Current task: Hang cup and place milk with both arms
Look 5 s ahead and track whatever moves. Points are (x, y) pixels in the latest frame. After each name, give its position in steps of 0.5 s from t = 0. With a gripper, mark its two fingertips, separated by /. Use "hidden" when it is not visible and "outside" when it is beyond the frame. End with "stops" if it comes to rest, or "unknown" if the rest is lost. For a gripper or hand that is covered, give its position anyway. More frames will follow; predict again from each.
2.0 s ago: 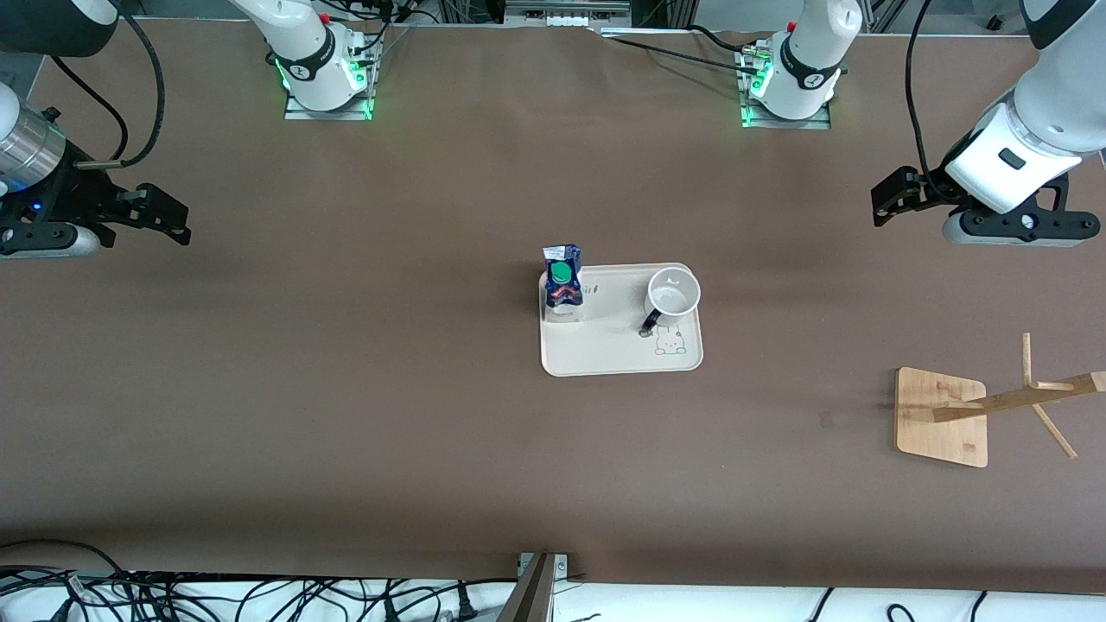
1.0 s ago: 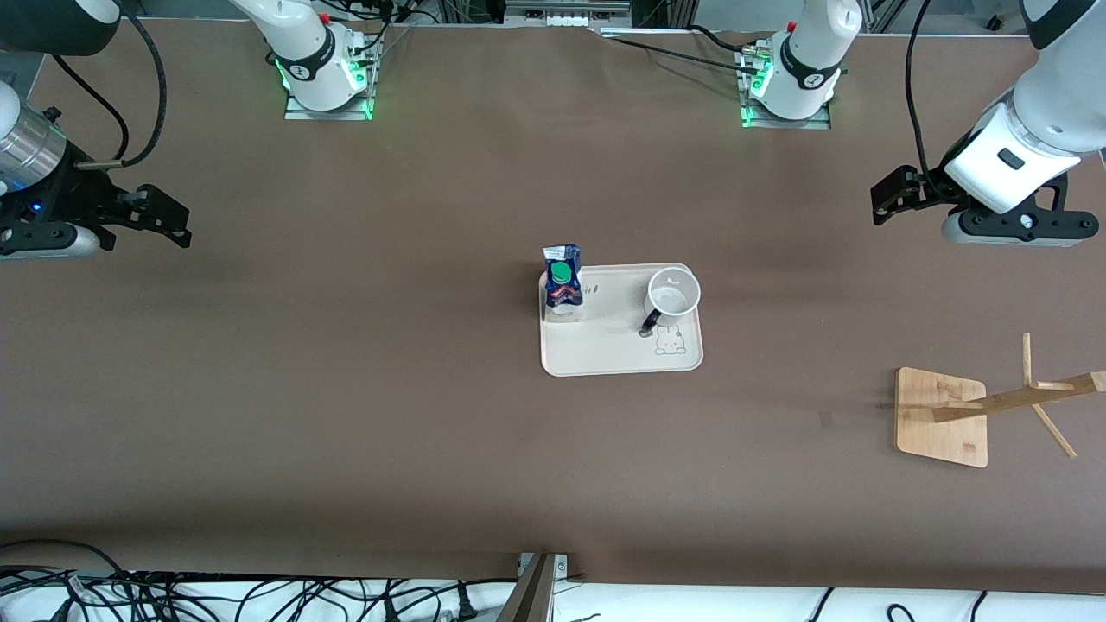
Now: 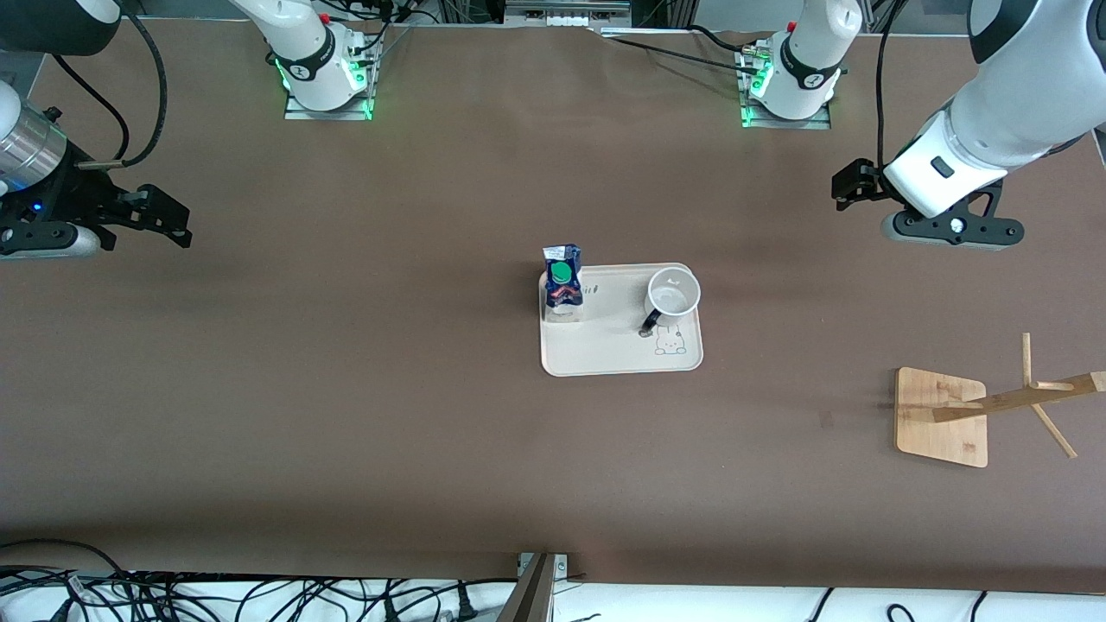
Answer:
white smiley cup with black handle: (670, 295) (670, 295) (670, 295) (670, 295) (670, 295) (670, 295) (670, 295) (672, 300) (695, 310) (791, 313) (865, 310)
robot's left gripper: (841, 204)/(908, 210) (762, 231)/(825, 229) (696, 272)/(752, 267) (690, 282)/(743, 279) (674, 285)/(724, 288) (660, 281)/(707, 296) (647, 271)/(680, 285) (648, 286)/(656, 290) (651, 303)/(653, 304) (762, 304)/(765, 304) (881, 304)/(885, 304)
robot's right gripper: (116, 244)/(185, 241) (116, 244)/(185, 241) (116, 244)/(185, 241) (117, 244)/(186, 241) (117, 244)/(186, 241) (117, 243)/(186, 241) (118, 243)/(186, 241) (118, 243)/(187, 241) (124, 242)/(192, 239) (195, 240)/(259, 230) (346, 238)/(406, 224)

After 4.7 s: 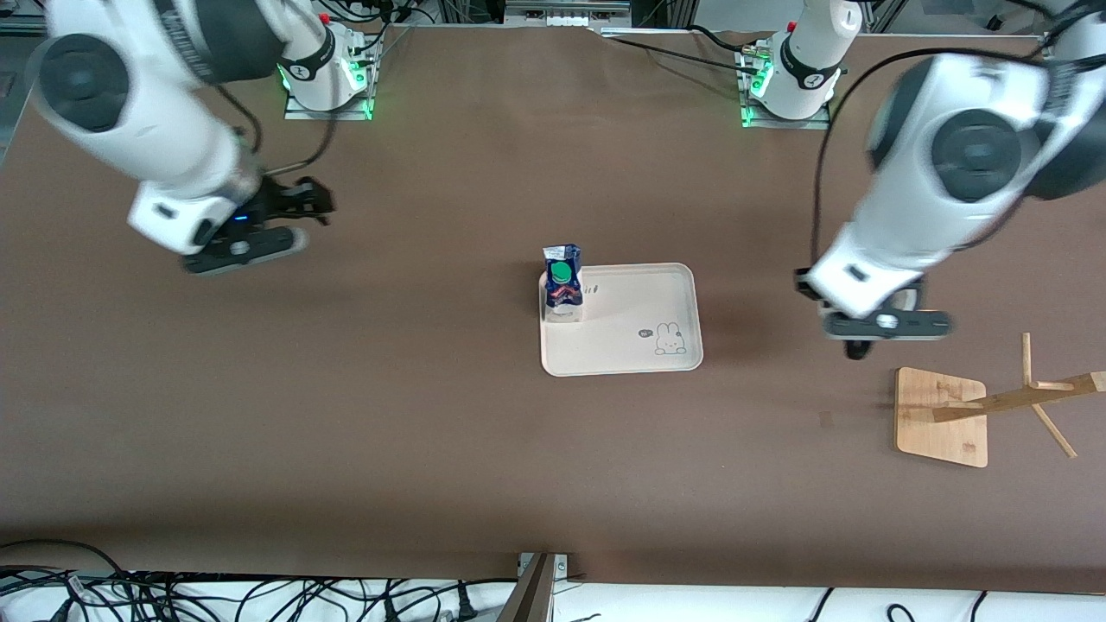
blue and white milk carton: (562, 283) (562, 283) (562, 283) (562, 283) (562, 283) (562, 283) (541, 291) (455, 318) (351, 338) (320, 337) (304, 333)
white smiley cup with black handle: (852, 311) (876, 309) (901, 307) (924, 306) (946, 309) (976, 326) (992, 336) (995, 337) (1020, 337) (1016, 339) (1013, 343)
robot's left gripper: (825, 301)/(829, 301) (893, 297)/(897, 297) (883, 289)/(887, 290) (902, 288)/(906, 288) (927, 290)/(931, 291) (961, 312)/(965, 312) (974, 321)/(978, 322) (973, 322)/(976, 323) (998, 323)/(1001, 323) (999, 331)/(1002, 331) (982, 330)/(984, 331)
robot's right gripper: (259, 236)/(320, 221) (419, 243)/(477, 231) (523, 252)/(577, 246) (538, 277)/(591, 272) (544, 278)/(586, 274) (545, 281)/(574, 279) (519, 281)/(545, 279) (428, 305)/(457, 301) (313, 339)/(342, 336) (262, 340)/(289, 336) (264, 333)/(299, 329)

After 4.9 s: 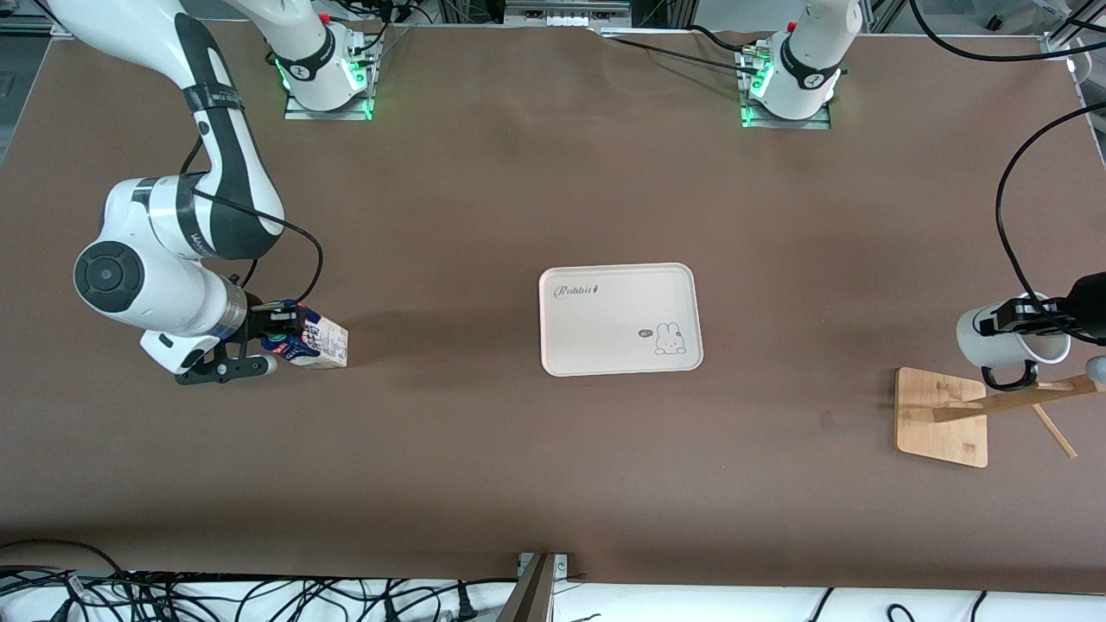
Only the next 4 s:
white smiley cup with black handle: (1009, 340) (1024, 350) (1038, 354) (1039, 362) (1023, 378) (1013, 387) stops
robot's left gripper: (983, 329)/(986, 330) (990, 336)/(993, 336) (1024, 340)/(1027, 340) (1013, 334)/(1051, 342) (940, 293)/(1000, 303) (868, 274)/(937, 286) (901, 277)/(971, 288) (914, 252)/(984, 259) (913, 243)/(983, 248)
robot's right gripper: (266, 333)/(296, 330) (261, 332)/(300, 328) (213, 328)/(271, 322) (131, 237)/(197, 230) (127, 223)/(195, 215) stops

